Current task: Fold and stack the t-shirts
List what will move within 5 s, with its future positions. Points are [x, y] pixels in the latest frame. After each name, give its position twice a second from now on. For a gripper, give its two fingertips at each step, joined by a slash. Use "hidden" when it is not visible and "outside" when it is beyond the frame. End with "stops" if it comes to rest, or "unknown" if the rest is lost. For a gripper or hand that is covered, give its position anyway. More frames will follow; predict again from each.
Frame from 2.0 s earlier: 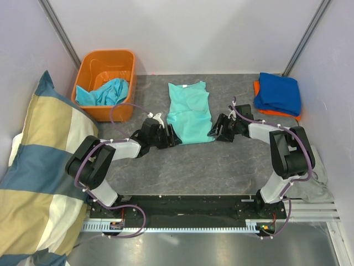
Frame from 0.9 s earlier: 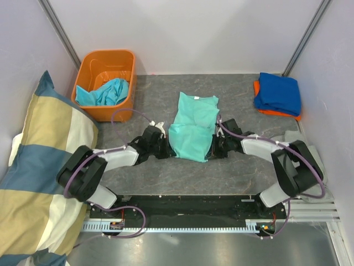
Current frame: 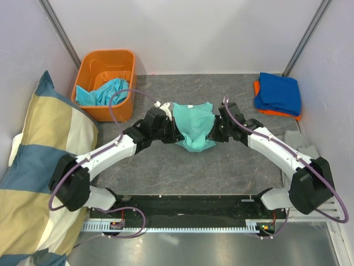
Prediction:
mint green t-shirt: [194, 125] [193, 109] [192, 109] [191, 132] [191, 140] [190, 142] [189, 130] [187, 125] stops
robot's left gripper: [184, 138]/[184, 138] [181, 110]/[181, 110] [180, 107]/[180, 107] [178, 160]/[178, 160] [172, 174]/[172, 174] [180, 139]/[180, 139] [172, 123]/[172, 123] [161, 118]/[174, 113] [151, 112]/[162, 106] [160, 137]/[171, 131] [169, 139]/[181, 134]
robot's right gripper: [208, 138]/[208, 138] [211, 108]/[211, 108] [210, 107]/[210, 107] [208, 154]/[208, 154] [214, 167]/[214, 167] [201, 132]/[201, 132] [203, 117]/[203, 117] [196, 102]/[202, 106] [213, 99]/[222, 106] [210, 119]/[219, 125] [205, 121]/[214, 126]

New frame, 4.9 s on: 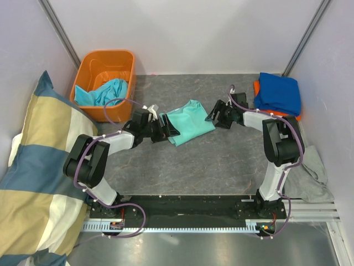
mint green t-shirt: [187, 122] [188, 124] [196, 129] [197, 131] [197, 136] [199, 136] [199, 136] [202, 136] [194, 144] [191, 146] [191, 146]
robot's left gripper: [167, 138]/[179, 133] [171, 140]/[183, 135] [178, 124]/[190, 119] [182, 118]/[193, 114] [169, 130]/[182, 126] [159, 140]/[173, 137] [173, 154]/[187, 152] [184, 141]/[198, 138] [179, 137]/[192, 133] [173, 139]/[187, 136] [169, 143]/[184, 141]
robot's right gripper: [206, 120]/[216, 125] [200, 131]/[210, 135] [187, 153]/[197, 155] [183, 164]/[195, 165] [200, 127]/[217, 127] [206, 109]/[222, 110] [213, 116]/[228, 118] [216, 127]/[231, 129] [208, 146]/[224, 147] [215, 135]/[233, 137] [205, 134]/[222, 136]

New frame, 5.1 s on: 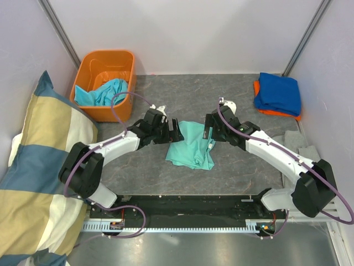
robot's left gripper: [168, 140]/[183, 139] [176, 132]/[190, 131] [181, 141]/[194, 139] stops
robot's right gripper: [205, 134]/[222, 136] [205, 133]/[222, 135] [204, 135]/[221, 137] [188, 141]/[201, 141] [185, 147]/[198, 148] [195, 155]/[210, 155] [204, 153]/[221, 152] [194, 151]/[208, 150] [190, 159]/[203, 157] [189, 166]/[202, 164] [197, 174]/[211, 171]

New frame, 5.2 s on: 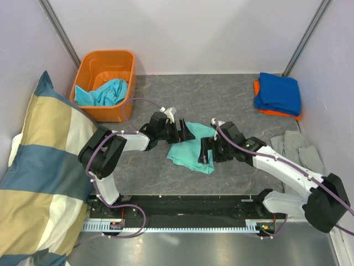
mint green t-shirt: [195, 147] [195, 147] [195, 147] [195, 147] [195, 147] [195, 147] [193, 148] [192, 148] [190, 147] [198, 129] [218, 105]
robot's left gripper: [183, 140]/[195, 138] [183, 140]/[195, 138] [183, 140]/[195, 138] [183, 140]/[194, 138] [183, 140]/[195, 138] [183, 140]/[195, 138] [182, 141]/[194, 138] [181, 142]/[194, 139] [180, 143]/[192, 140] [177, 129]/[190, 127] [172, 140]/[185, 138]
robot's right gripper: [199, 162]/[214, 159] [195, 129]/[212, 132] [190, 122]/[205, 126] [207, 143]/[223, 148] [214, 156]/[230, 162] [208, 154]/[221, 162] [199, 147]/[210, 156] [194, 145]/[201, 151] [196, 150]/[196, 150] [202, 134]/[202, 134] [226, 99]/[226, 99]

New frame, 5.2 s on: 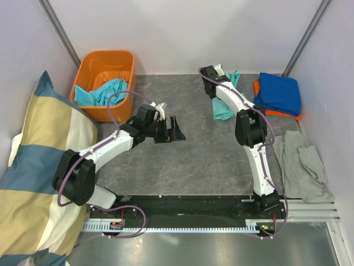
mint green t-shirt: [226, 98] [246, 88] [257, 77] [269, 74] [279, 81] [287, 92] [286, 93] [286, 93] [287, 93] stops
robot's left gripper: [171, 140]/[185, 138] [162, 136]/[175, 132] [162, 137]/[174, 132] [162, 137]/[175, 133] [163, 138]/[175, 134] [164, 139]/[176, 134] [164, 139]/[176, 134] [164, 141]/[176, 136] [168, 142]/[179, 137] [169, 144]/[179, 139] [169, 145]/[179, 140]
robot's right gripper: [234, 95]/[234, 95] [251, 84]/[251, 84] [260, 78]/[260, 78] [273, 70]/[273, 70] [281, 82]/[281, 82] [285, 93]/[299, 93] [279, 85]/[296, 89] [269, 78]/[286, 84] [264, 81]/[280, 87] [268, 82]/[282, 88] [272, 84]/[282, 88]

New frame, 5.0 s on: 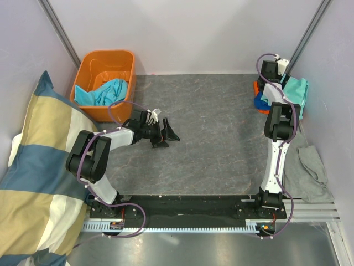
robot's right gripper: [271, 83]/[283, 89] [278, 87]/[278, 87] [276, 87]/[276, 87] [270, 85]/[279, 87] [270, 84]/[282, 87] [274, 82]/[282, 84] [277, 84]/[277, 84] [277, 85]/[277, 85] [275, 84]/[275, 84] [272, 81]/[272, 81] [262, 80]/[277, 82]

